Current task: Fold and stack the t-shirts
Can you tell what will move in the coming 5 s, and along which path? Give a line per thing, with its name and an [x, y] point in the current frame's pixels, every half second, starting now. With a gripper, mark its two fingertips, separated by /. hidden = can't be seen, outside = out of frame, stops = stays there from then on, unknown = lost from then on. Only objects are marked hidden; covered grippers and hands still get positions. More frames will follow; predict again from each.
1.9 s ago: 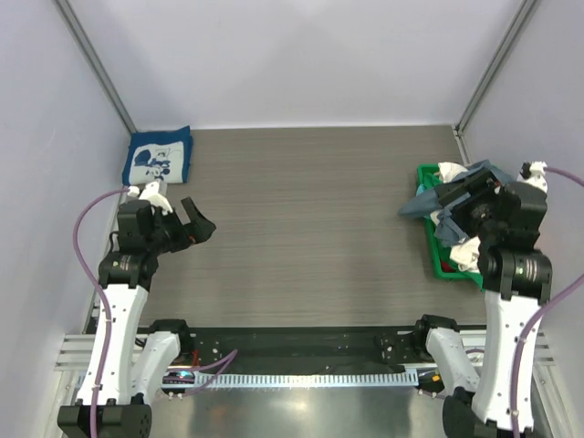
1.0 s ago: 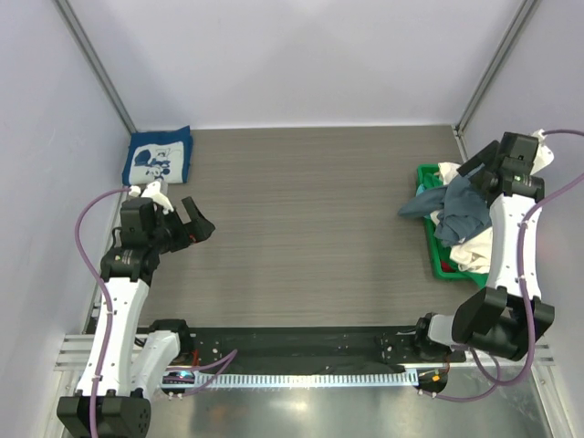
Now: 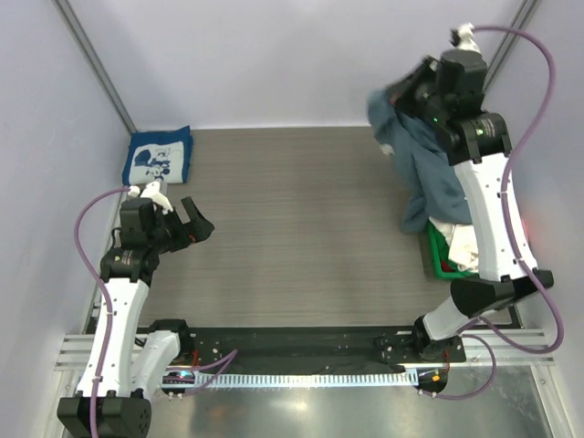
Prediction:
slate blue t-shirt: [427, 164] [347, 201] [326, 214] [326, 215] [329, 215] [342, 210] [344, 213] [345, 214] [344, 216] [320, 215] [293, 225]
robot's left gripper: [184, 236]/[212, 225] [180, 236]/[209, 225] [179, 237]/[208, 225] [177, 237]/[206, 225] [175, 237]/[204, 225] [202, 229]/[230, 217] [270, 210]/[293, 202] [291, 172]/[307, 164] [302, 164]/[302, 164] [234, 144]/[234, 144] [126, 182]/[126, 182]
robot's right gripper: [390, 90]/[390, 90] [358, 173]/[383, 183] [306, 235]/[336, 237] [259, 264]/[284, 259] [282, 262]/[282, 262] [385, 207]/[385, 207] [404, 222]/[404, 222] [392, 229]/[392, 229] [396, 226]/[396, 226] [416, 189]/[416, 189] [483, 186]/[483, 186]

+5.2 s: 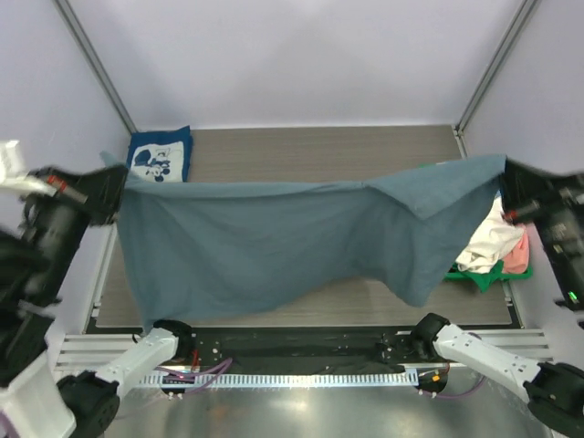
slate blue t-shirt: [292, 235] [306, 268] [308, 273] [308, 262] [308, 227] [307, 217] [307, 217] [307, 217] [307, 217] [306, 215] [306, 193]
robot's left gripper: [130, 159]/[130, 159] [187, 179]/[216, 168] [193, 234]/[222, 222] [208, 238]/[233, 227] [222, 170]/[244, 160] [193, 191]/[222, 178] [192, 272]/[215, 257] [200, 281]/[220, 265] [204, 272]/[222, 258] [212, 259]/[212, 259] [214, 228]/[219, 224]
robot's right gripper: [492, 152]/[492, 152] [365, 152]/[396, 153] [354, 179]/[386, 183] [337, 197]/[364, 200] [335, 152]/[360, 158] [326, 153]/[352, 159] [360, 253]/[388, 265] [361, 267]/[386, 282] [361, 280]/[385, 294] [372, 271]/[372, 271] [351, 204]/[373, 212]

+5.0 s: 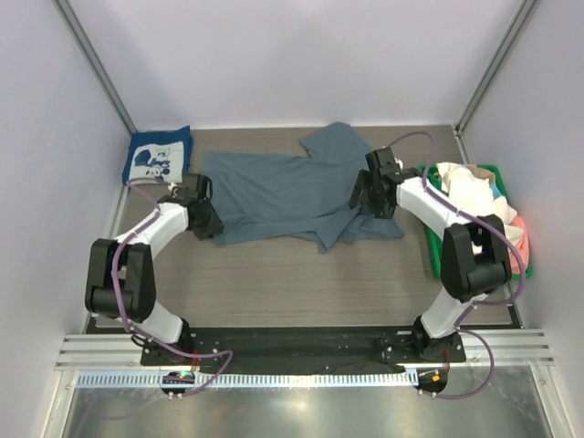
slate blue t-shirt: [306, 192] [306, 192] [306, 192] [305, 192] [304, 193] [306, 199] [308, 205] [307, 205] [305, 207] [304, 215] [303, 216]
robot's left gripper: [213, 233]/[220, 229] [213, 245]/[221, 240] [210, 246]/[219, 241] [210, 247]/[218, 243] [211, 242]/[213, 241] [198, 254]/[211, 246] [208, 254]/[217, 247] [212, 237]/[212, 237] [178, 258]/[204, 242] [188, 285]/[213, 263] [185, 283]/[194, 271]
robot's right gripper: [352, 207]/[374, 215] [351, 245]/[367, 250] [344, 238]/[358, 241] [350, 241]/[351, 241] [361, 243]/[362, 243] [391, 255]/[391, 255] [391, 266]/[392, 266] [391, 261]/[392, 261] [401, 256]/[402, 257] [397, 255]/[398, 256] [392, 253]/[393, 254]

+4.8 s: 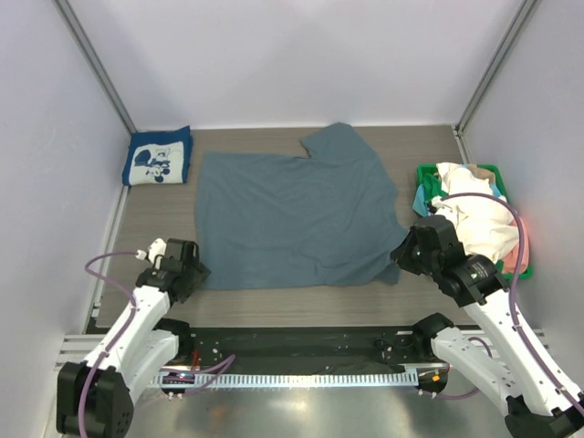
slate blue t-shirt: [303, 216] [303, 216] [303, 216] [303, 216] [302, 214] [303, 203] [304, 196] stops
robot's left gripper: [190, 289]/[203, 274] [182, 286]/[191, 273] [188, 285]/[197, 274] [193, 274]/[193, 274] [184, 260]/[184, 259] [187, 228]/[187, 228] [196, 206]/[196, 206] [181, 214]/[205, 198] [184, 258]/[207, 238] [189, 252]/[208, 232] [202, 233]/[202, 233]
robot's right gripper: [394, 254]/[394, 254] [388, 253]/[389, 253] [386, 251]/[386, 251] [386, 252]/[387, 252] [391, 251]/[392, 251] [386, 205]/[387, 205] [385, 175]/[386, 175] [372, 160]/[397, 169] [383, 223]/[404, 235] [380, 235]/[398, 245] [389, 235]/[390, 235]

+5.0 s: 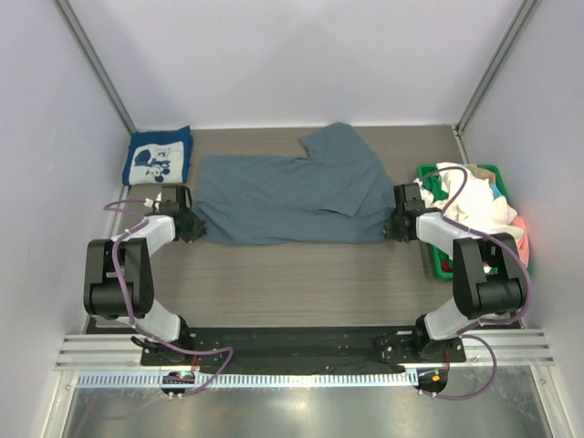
slate blue t-shirt: [303, 193] [301, 195] [300, 222] [299, 230] stops
robot's left gripper: [203, 232]/[203, 232] [181, 208]/[181, 208] [182, 264]/[186, 257] [159, 238]/[179, 217] [166, 241]/[189, 226] [170, 240]/[192, 226] [172, 237]/[192, 224] [173, 207]/[190, 196] [180, 222]/[196, 211] [182, 201]/[195, 192] [189, 194]/[200, 188]
robot's right gripper: [389, 234]/[389, 234] [399, 205]/[399, 205] [392, 254]/[402, 262] [379, 193]/[399, 205] [335, 140]/[358, 146] [318, 151]/[340, 152] [332, 150]/[332, 150] [323, 141]/[344, 142] [321, 144]/[333, 145] [326, 149]/[326, 149] [331, 147]/[331, 147]

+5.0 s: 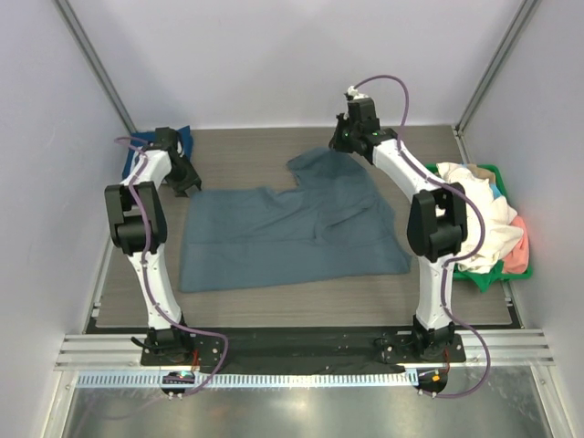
slate blue t-shirt: [298, 229] [298, 230] [297, 233] [296, 233] [294, 234] [292, 242] [292, 246] stops
robot's left gripper: [189, 195]/[200, 189] [191, 197]/[202, 191] [193, 193]/[201, 189] [200, 189]/[200, 189] [191, 183]/[191, 182] [189, 198]/[189, 198] [183, 209]/[183, 209] [164, 212]/[174, 204] [222, 226]/[230, 223] [199, 242]/[205, 240] [214, 235]/[217, 233]
robot's right gripper: [331, 145]/[331, 145] [331, 159]/[331, 159] [330, 167]/[330, 167] [333, 168]/[333, 168] [353, 171]/[353, 171] [369, 196]/[369, 196] [382, 218]/[382, 218] [377, 230]/[397, 240] [350, 243]/[370, 250] [347, 242]/[366, 249] [346, 239]/[365, 246]

